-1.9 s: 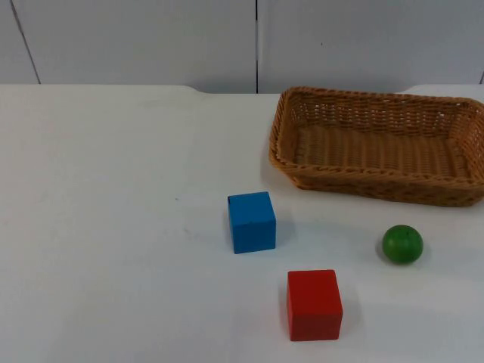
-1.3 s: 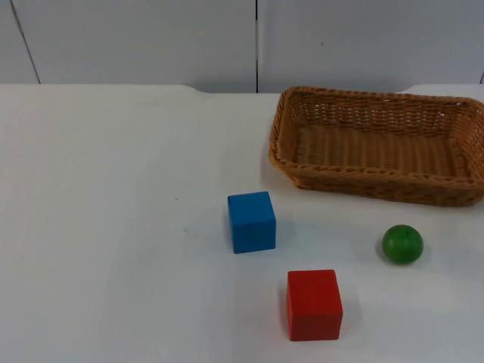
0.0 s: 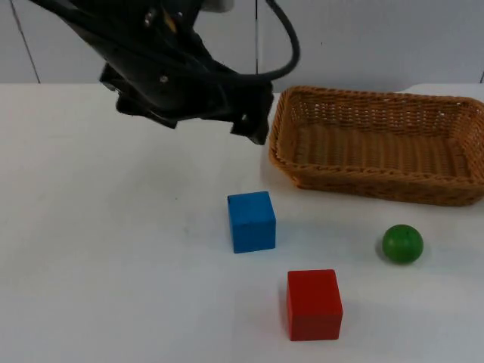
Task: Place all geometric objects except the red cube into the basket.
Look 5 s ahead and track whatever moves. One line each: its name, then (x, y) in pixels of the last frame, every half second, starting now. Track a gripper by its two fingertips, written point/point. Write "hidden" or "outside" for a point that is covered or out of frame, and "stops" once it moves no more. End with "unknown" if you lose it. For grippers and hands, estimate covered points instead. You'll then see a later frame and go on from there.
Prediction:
blue cube: (252, 222) (254, 222) (255, 215) (258, 178) (267, 147) (307, 140) (347, 132) (366, 138) stops
left gripper: (172, 126)/(259, 142) (198, 178)/(285, 177) (220, 214)/(304, 199) (228, 182)/(294, 171) (243, 154)/(294, 148) (285, 140)/(330, 143) (327, 127)/(367, 137) (332, 120)/(390, 140) outside outside outside

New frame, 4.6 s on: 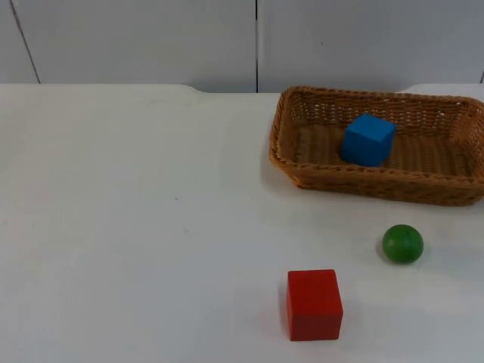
green ball: (402, 244) (402, 244) (402, 244) (412, 241) (421, 238) (423, 200) hidden (449, 93) (440, 115) (416, 132) (404, 134)
right gripper: outside outside (380, 236)/(466, 225) (390, 238)/(458, 230) (401, 240)/(449, 235) (404, 203)/(445, 201) outside (433, 98)/(467, 95) (424, 119)/(458, 116) (412, 111)/(468, 108) outside

